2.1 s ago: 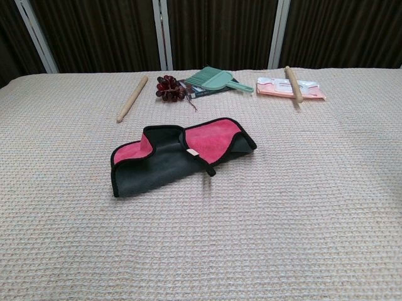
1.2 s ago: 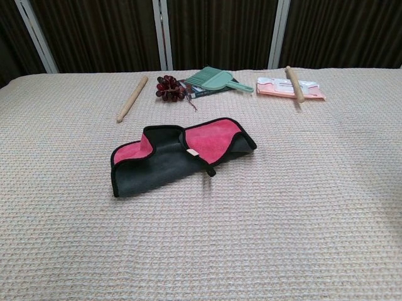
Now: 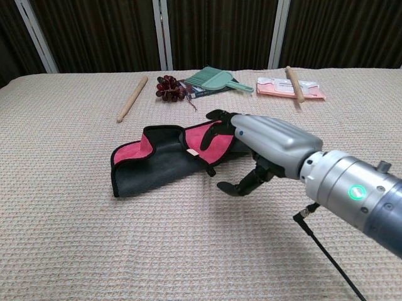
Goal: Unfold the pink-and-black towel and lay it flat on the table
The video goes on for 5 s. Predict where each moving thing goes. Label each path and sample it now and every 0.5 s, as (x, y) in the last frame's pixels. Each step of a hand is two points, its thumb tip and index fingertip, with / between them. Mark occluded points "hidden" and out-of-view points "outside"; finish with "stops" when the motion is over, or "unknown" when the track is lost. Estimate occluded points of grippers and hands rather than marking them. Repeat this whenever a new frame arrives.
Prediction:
right robot hand: (218, 184)/(202, 149) (204, 194)/(197, 160) (206, 187)/(200, 158) (210, 183)/(207, 157) (214, 179)/(212, 156) (215, 169)/(214, 149) (219, 160)/(215, 148) (215, 162)/(209, 153) (212, 163)/(206, 154) (212, 161)/(209, 156) (215, 153)/(213, 150)

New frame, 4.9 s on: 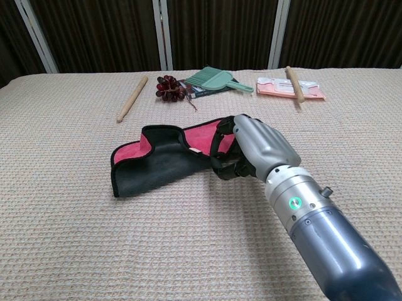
pink-and-black towel: (178, 154) (177, 154) (186, 138) (189, 105) (196, 84) (213, 77) (211, 77) (210, 78) (211, 79) (212, 80) (213, 81)
left robot hand: outside outside outside outside outside (62, 90)/(55, 34) (116, 92)/(111, 61) (142, 95)/(138, 69) (163, 93)/(163, 69) (174, 99)/(176, 81) (192, 111)/(191, 92)
right robot hand: (214, 157)/(212, 154) (219, 137)/(218, 133) (238, 80)/(236, 75) (244, 31)/(242, 25) outside outside outside outside outside outside outside

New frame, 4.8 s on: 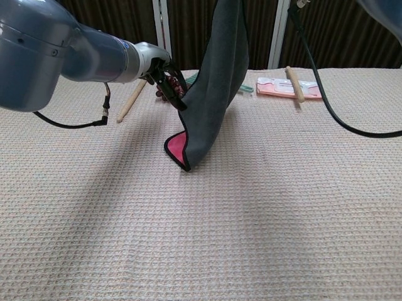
pink-and-black towel: (212, 81) (214, 82) (214, 85) (214, 87) (212, 86) (224, 72) (239, 56) (251, 53) (250, 83) (248, 109) (256, 120)
left robot hand: (185, 108)/(187, 92) (202, 115)/(198, 93) (190, 112)/(191, 95) (182, 108)/(186, 95) (176, 90)/(180, 77) (174, 24)/(178, 14) outside (214, 11)/(217, 1) (187, 73)/(190, 58) (164, 117)/(165, 102) (167, 139)/(169, 124)
right robot hand: outside outside outside outside outside outside outside outside (324, 53)/(323, 48) (334, 72)/(333, 66) (359, 86)/(358, 81)

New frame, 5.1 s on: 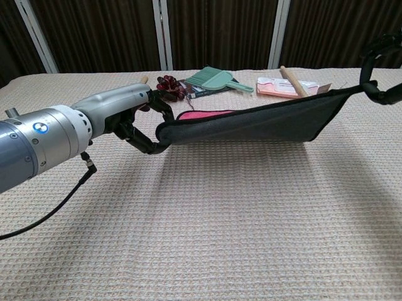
pink-and-black towel: (258, 122) (254, 137) (243, 157) (235, 177) (232, 184) stops
left robot hand: (168, 143)/(171, 127) (163, 166)/(166, 149) (155, 196)/(163, 166) (141, 236)/(167, 167) (103, 234)/(136, 151) (44, 143)/(51, 82) (9, 88)/(0, 41) outside outside outside outside
right robot hand: (365, 88)/(364, 83) (389, 104)/(388, 99) (393, 126)/(391, 122) outside outside outside (401, 226)/(356, 182) (386, 249)/(328, 224) (362, 255)/(304, 236) (352, 263)/(296, 243) (361, 276)/(303, 254)

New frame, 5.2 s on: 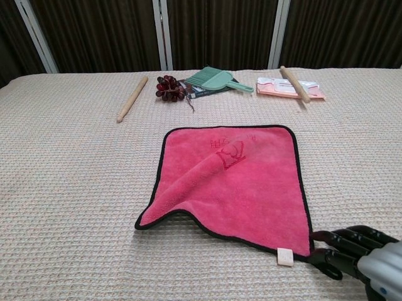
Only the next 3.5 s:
pink-and-black towel: (234, 186) (234, 186) (233, 186) (233, 188) (233, 191) (236, 194) stops
right robot hand: (368, 282)/(308, 259) (353, 263)/(291, 234) (335, 265)/(279, 230) (342, 273)/(287, 239) (358, 279)/(300, 247) (373, 282)/(312, 250) (371, 286)/(311, 241) (387, 224)/(356, 172)

